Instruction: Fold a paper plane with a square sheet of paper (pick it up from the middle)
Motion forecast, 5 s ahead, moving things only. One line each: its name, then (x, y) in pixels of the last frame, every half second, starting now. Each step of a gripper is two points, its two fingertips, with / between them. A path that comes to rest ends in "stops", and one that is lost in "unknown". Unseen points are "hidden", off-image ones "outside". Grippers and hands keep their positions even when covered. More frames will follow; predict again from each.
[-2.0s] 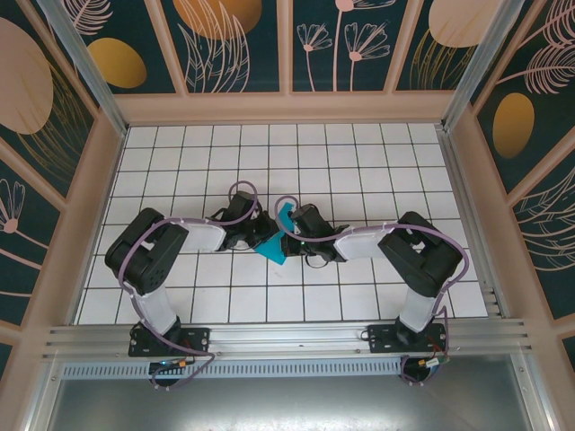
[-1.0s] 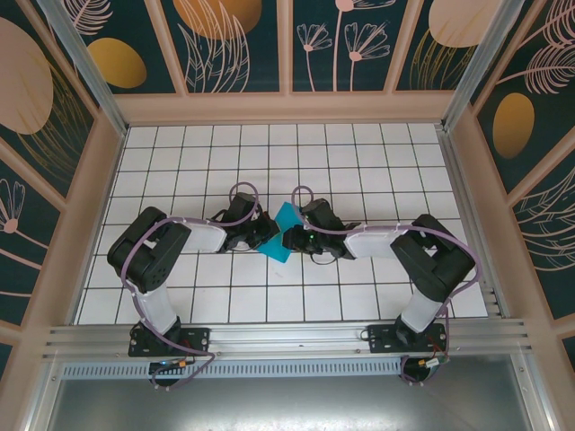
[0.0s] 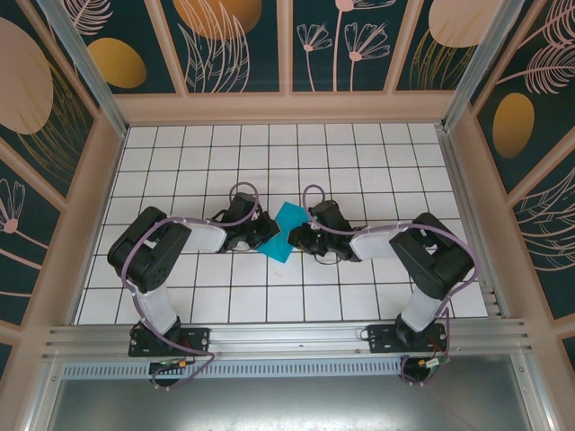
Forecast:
robot's left gripper: (278, 231)/(278, 231) (276, 230)/(281, 226) (277, 229)/(282, 225) (278, 232)/(284, 228) (278, 232)/(283, 228) (278, 221)/(285, 215) (282, 231)/(288, 226) stops
robot's right gripper: (289, 240)/(293, 242) (292, 241)/(292, 241) (292, 241)/(292, 241) (291, 240)/(292, 240) (291, 238)/(291, 238) (291, 238)/(292, 238) (291, 238)/(292, 238) (292, 230)/(298, 231) (280, 243)/(281, 243) (281, 246)/(281, 246) (284, 254)/(284, 254)

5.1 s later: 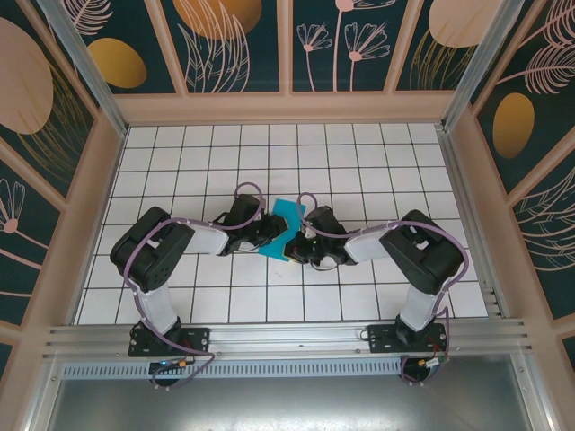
robot's left gripper: (281, 231)/(286, 227) (281, 231)/(286, 228) (281, 231)/(286, 228) (281, 231)/(286, 228) (282, 227)/(288, 223) (282, 233)/(287, 229) (278, 229)/(284, 225) (275, 227)/(281, 223) (265, 219)/(272, 215) (277, 221)/(281, 218) (278, 228)/(282, 225)

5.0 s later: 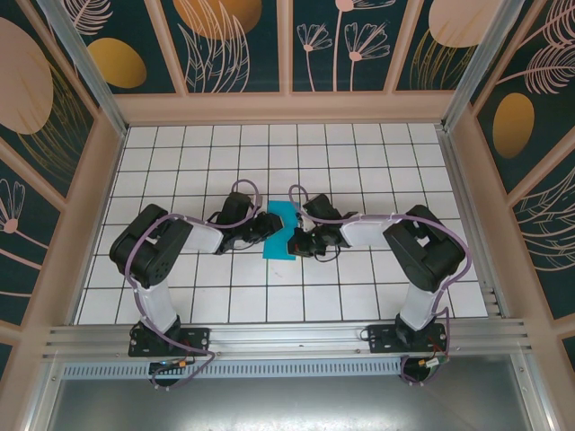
robot's left gripper: (278, 228)/(282, 225) (278, 228)/(282, 225) (277, 227)/(281, 225) (277, 228)/(280, 225) (277, 228)/(280, 225) (277, 227)/(281, 225) (275, 217)/(280, 214) (283, 237)/(283, 237) (281, 238)/(281, 238) (276, 234)/(276, 233) (261, 222)/(261, 222)

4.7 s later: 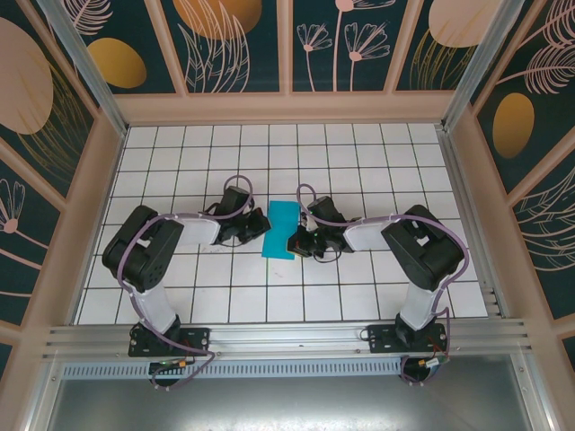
blue folded paper: (280, 230) (280, 230) (280, 230) (280, 230) (280, 230) (280, 230) (280, 230) (280, 229) (279, 229) (297, 207) (323, 194)
robot's left gripper: (268, 227)/(268, 227) (265, 217)/(266, 216) (277, 233)/(277, 232) (276, 232)/(277, 232) (276, 232)/(276, 232) (276, 231)/(276, 231) (275, 231)/(277, 230) (275, 231)/(277, 230) (275, 229)/(277, 228) (261, 209)/(266, 207) (220, 206)/(231, 198)
robot's right gripper: (289, 249)/(289, 250) (288, 249)/(289, 250) (288, 249)/(289, 249) (279, 240)/(280, 240) (288, 251)/(288, 251) (296, 244)/(301, 246) (292, 233)/(298, 237) (289, 231)/(295, 234) (288, 232)/(291, 234) (295, 224)/(295, 224) (339, 193)/(340, 193)

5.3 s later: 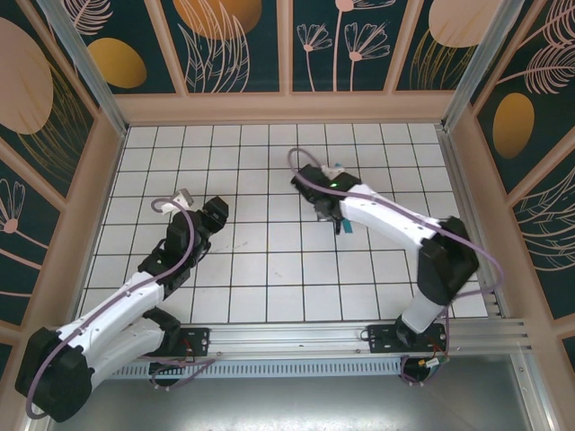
blue folded paper: (341, 198) (302, 233) (300, 233) (299, 233) (300, 233) (300, 233) (300, 233) (299, 233) (298, 233) (300, 232) (303, 232)
robot's left gripper: (209, 209)/(220, 200) (197, 211)/(209, 201) (218, 218)/(231, 209) (250, 216)/(262, 209) (279, 210)/(284, 208) (290, 211)/(293, 210) (288, 218)/(291, 216) (288, 218)/(292, 216) (282, 219)/(291, 217) (290, 240)/(302, 244) (308, 250)/(322, 260)
robot's right gripper: (341, 206)/(342, 205) (279, 239)/(290, 237) (292, 233)/(295, 234) (298, 242)/(300, 244) (297, 230)/(302, 234) (315, 229)/(322, 235) (311, 233)/(319, 239) (308, 232)/(314, 238) (310, 233)/(313, 235) (314, 236)/(316, 238) (311, 229)/(313, 232)

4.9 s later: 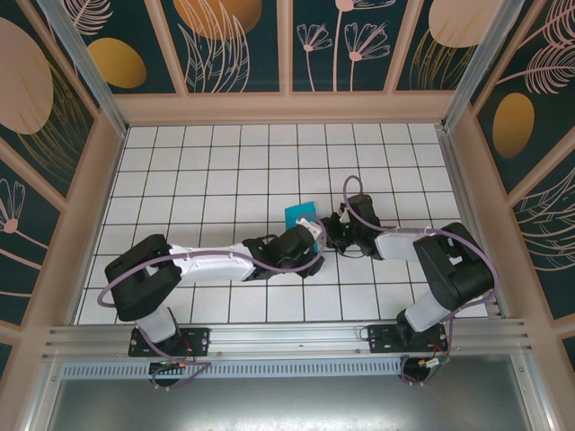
robot's left gripper: (304, 250)/(318, 259) (304, 249)/(316, 259) (311, 250)/(311, 250) (312, 251)/(312, 251) (313, 253)/(313, 253) (310, 253)/(310, 253) (304, 248)/(305, 248) (301, 246)/(301, 246) stops
robot's right gripper: (312, 230)/(314, 234) (310, 230)/(313, 234) (313, 231)/(316, 234) (327, 223)/(330, 226) (317, 216)/(318, 217) (314, 222)/(316, 223) stops

